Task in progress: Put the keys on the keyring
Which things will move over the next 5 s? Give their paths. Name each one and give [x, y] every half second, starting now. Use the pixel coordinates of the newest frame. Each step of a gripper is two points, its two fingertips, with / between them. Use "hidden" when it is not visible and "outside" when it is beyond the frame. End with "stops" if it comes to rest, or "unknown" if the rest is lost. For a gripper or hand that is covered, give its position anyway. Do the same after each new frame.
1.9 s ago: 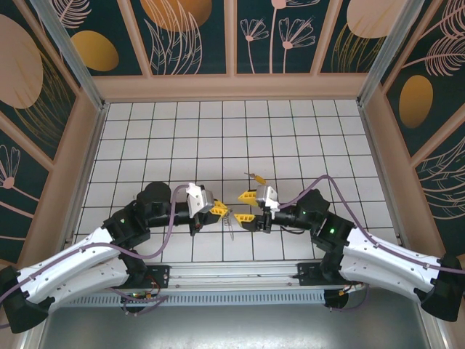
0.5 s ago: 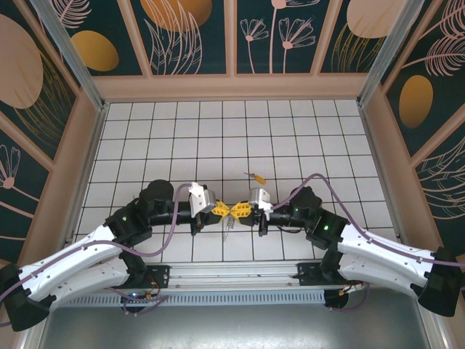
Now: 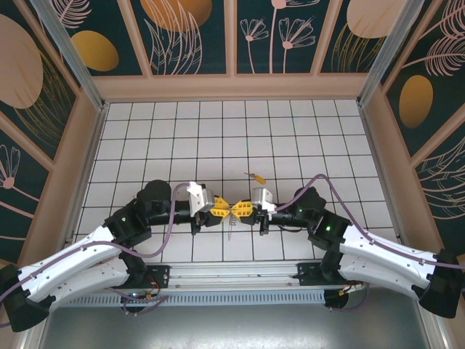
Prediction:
metal keyring holder with rings: [231, 225] [230, 225] [230, 225] [227, 224] [226, 218] [224, 212] [222, 214] [218, 214] [222, 212] stops
robot's left gripper: [229, 207]/[230, 212] [229, 207]/[230, 210] [230, 208]/[230, 210] [228, 210]/[228, 210] [219, 203]/[219, 203] [217, 200]/[217, 200] stops
robot's right gripper: [232, 211]/[232, 211] [231, 210]/[231, 210] [231, 210]/[231, 210] [234, 221]/[237, 197] [251, 163]/[265, 151] [254, 165]/[265, 161] [251, 172]/[259, 169] [250, 175]/[257, 172] [252, 175]/[256, 173] [255, 174]/[255, 174] [252, 172]/[252, 172]

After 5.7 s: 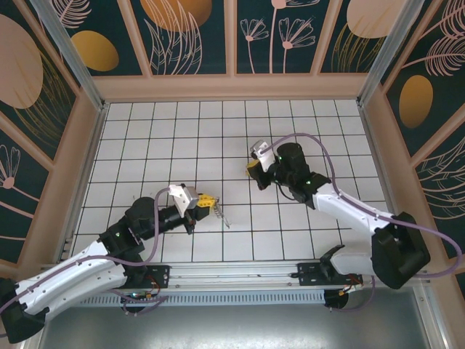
metal keyring holder with rings: [221, 212] [219, 213] [219, 216] [225, 221] [227, 224] stops
key with yellow tag: [248, 172] [239, 187] [236, 204] [236, 210] [234, 213] stops
robot's left gripper: [214, 200]/[214, 200] [214, 198]/[214, 198] [217, 203]/[217, 203] [220, 209]/[220, 209] [223, 212]/[223, 212] stops
robot's right gripper: [248, 167]/[248, 167] [239, 177]/[239, 176] [235, 199]/[235, 199] [236, 206]/[236, 206] [233, 210]/[233, 210] [231, 210]/[231, 210] [232, 210]/[232, 210] [230, 213]/[230, 213] [231, 209]/[231, 209] [230, 209]/[230, 209] [233, 212]/[233, 212]

